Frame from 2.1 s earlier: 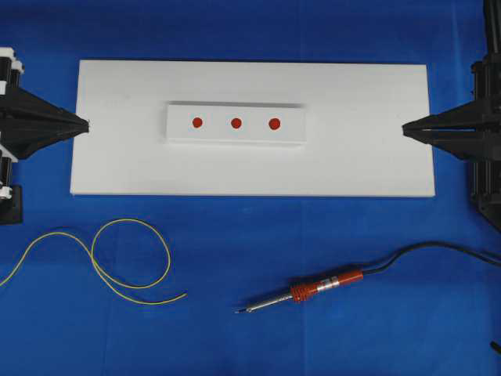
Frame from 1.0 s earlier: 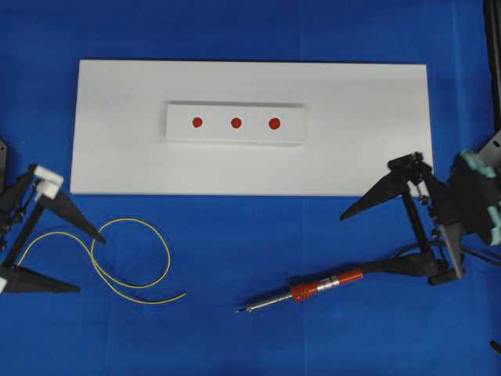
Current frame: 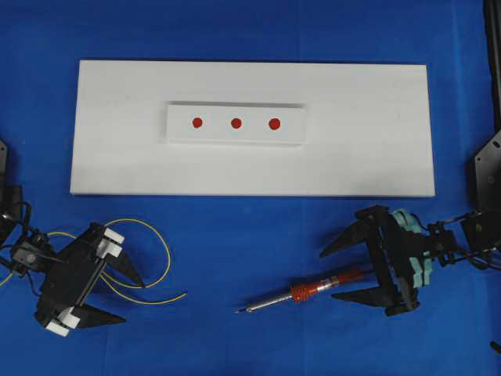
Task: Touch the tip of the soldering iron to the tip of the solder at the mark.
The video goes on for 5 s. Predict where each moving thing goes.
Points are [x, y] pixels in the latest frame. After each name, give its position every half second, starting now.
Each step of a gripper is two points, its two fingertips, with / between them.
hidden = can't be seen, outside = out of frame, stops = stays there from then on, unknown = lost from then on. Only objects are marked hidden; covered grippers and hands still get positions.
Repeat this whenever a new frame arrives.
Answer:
red-handled soldering iron: [305, 291] [305, 291] [306, 293] [306, 294] [314, 282] [309, 222] [309, 144] [312, 117] stops
yellow solder wire: [102, 262] [100, 262] [101, 262] [101, 262] [99, 257] [105, 235] [112, 217] [112, 198] [108, 196] [103, 195] [102, 194]
robot's left gripper: [141, 292]/[116, 331] [137, 302]/[124, 321] [132, 309]/[129, 313] [133, 303]/[131, 307] [131, 292]/[129, 297] [172, 229]/[171, 233] [195, 179]/[195, 183] [197, 138]/[198, 143] [194, 138]/[194, 142] [169, 142]/[170, 146] [169, 140]/[170, 145]
robot's right gripper: [336, 306]/[325, 262] [328, 299]/[322, 273] [322, 289]/[320, 283] [330, 301]/[327, 294] [338, 291]/[336, 284] [330, 231]/[330, 223] [329, 153]/[330, 146] [331, 129]/[333, 122] stops

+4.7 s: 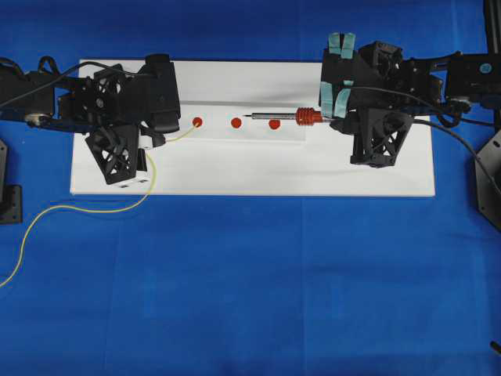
red-handled soldering iron: [310, 117] [308, 119] [284, 121] [262, 123] stops
robot's left gripper: [171, 142]/[171, 147] [170, 140]/[171, 145] [170, 140]/[171, 145] [170, 141]/[170, 145] [170, 140]/[170, 145] [169, 141]/[170, 145] [169, 141]/[170, 145] [169, 141]/[170, 145] [169, 141]/[170, 145] [169, 141]/[170, 145] [161, 142]/[161, 147]
robot's right gripper: [329, 128]/[331, 121] [328, 130]/[330, 123] [312, 127]/[313, 120] [278, 132]/[279, 125] stops

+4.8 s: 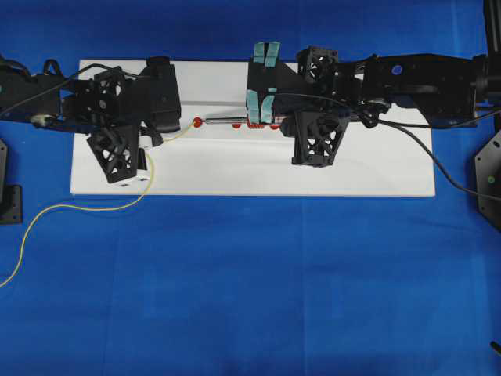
red-handled soldering iron: [259, 121] [261, 120] [272, 120] [311, 120] [316, 120] [315, 122] [313, 124] [311, 125] [304, 126] stops
yellow solder wire: [101, 194] [94, 193] [88, 191] [89, 191] [93, 191] [102, 191] [111, 190] [117, 190] stops
robot's left gripper: [168, 141]/[168, 146] [139, 143]/[139, 147] [137, 143]/[138, 147] [137, 143]/[138, 147] [157, 142]/[157, 147] [214, 141]/[215, 146] stops
robot's right gripper: [277, 129]/[278, 123] [277, 129]/[278, 123] [286, 128]/[287, 122] [337, 134]/[338, 127] [336, 132]/[338, 125] [336, 132]/[338, 126] [336, 133]/[338, 127] [329, 136]/[331, 129] [320, 138]/[322, 131] stops

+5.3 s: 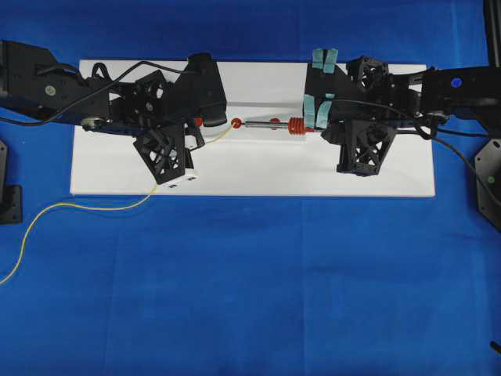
red-handled soldering iron: [301, 126] [301, 126] [301, 126] [301, 126] [301, 126] [316, 126] [342, 127] [348, 126] [348, 126] [347, 128] [344, 130]
yellow solder wire: [117, 190] [117, 190] [117, 190] [114, 191] [110, 192] [109, 193] [109, 193] [121, 191] [131, 189] stops
robot's left gripper: [210, 143]/[211, 147] [209, 143]/[210, 147] [209, 143]/[210, 147] [209, 143]/[210, 147] [200, 140]/[201, 144] [192, 138]/[193, 142] [192, 138]/[193, 142] [220, 140]/[221, 145] [252, 141]/[253, 145] stops
robot's right gripper: [320, 138]/[322, 131] [320, 138]/[322, 131] [320, 138]/[322, 131] [320, 138]/[322, 131] [320, 138]/[322, 131] [325, 137]/[326, 131] [368, 138]/[370, 132] [370, 138]/[372, 132] [370, 138]/[372, 131] [369, 140]/[370, 133] [366, 142]/[368, 135]

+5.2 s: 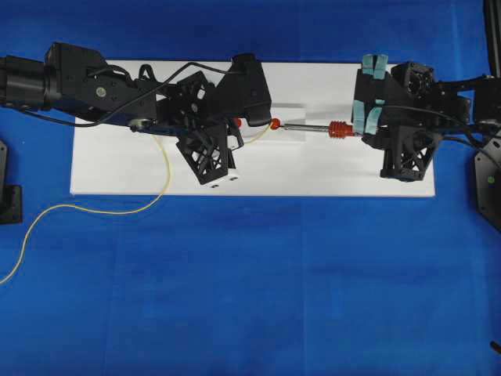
red-handled soldering iron: [342, 130] [340, 129] [341, 128] [341, 128] [341, 128] [341, 127] [342, 125] [343, 122] [353, 119] [341, 182] [312, 260]
yellow solder wire: [133, 189] [133, 189] [133, 189] [133, 189] [133, 189] [131, 189] [121, 192] [110, 195] [106, 197] [103, 217] [106, 247]
robot's left gripper: [250, 144]/[251, 148] [249, 144]/[250, 148] [249, 145]/[250, 149] [249, 145]/[250, 150] [249, 145]/[250, 150] [250, 146]/[251, 150] [233, 140]/[234, 144] [191, 139]/[192, 143] [177, 139]/[178, 144] [162, 209]/[161, 214] [147, 288]/[145, 293]
robot's right gripper: [362, 142]/[364, 135] [360, 142]/[361, 136] [361, 140]/[363, 134] [361, 140]/[363, 134] [361, 140]/[363, 134] [361, 140]/[363, 134] [361, 140]/[363, 134] [361, 139]/[363, 132] [384, 131]/[386, 125] [364, 192]/[365, 185] [336, 273]/[334, 266]

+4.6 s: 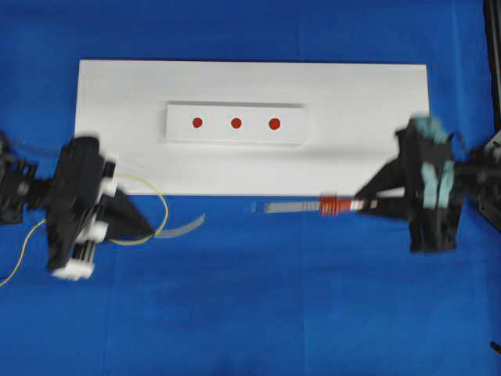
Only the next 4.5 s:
red-handled soldering iron: [334, 205] [306, 275] [304, 277] stops
yellow solder wire: [103, 224] [106, 253] [106, 249] stops
robot's left gripper: [154, 234]/[153, 239] [155, 292]/[153, 296] [164, 294]/[162, 299] [167, 269]/[148, 318] [157, 194]/[142, 244] [103, 99]/[102, 152] [74, 117]/[74, 161] [72, 124]/[70, 166] stops
robot's right gripper: [359, 217]/[359, 210] [330, 283]/[328, 276] [321, 287]/[320, 280] [322, 312]/[315, 261] [334, 244]/[327, 188] [366, 151]/[372, 94] [397, 173]/[398, 122] [399, 175]/[400, 128] stops

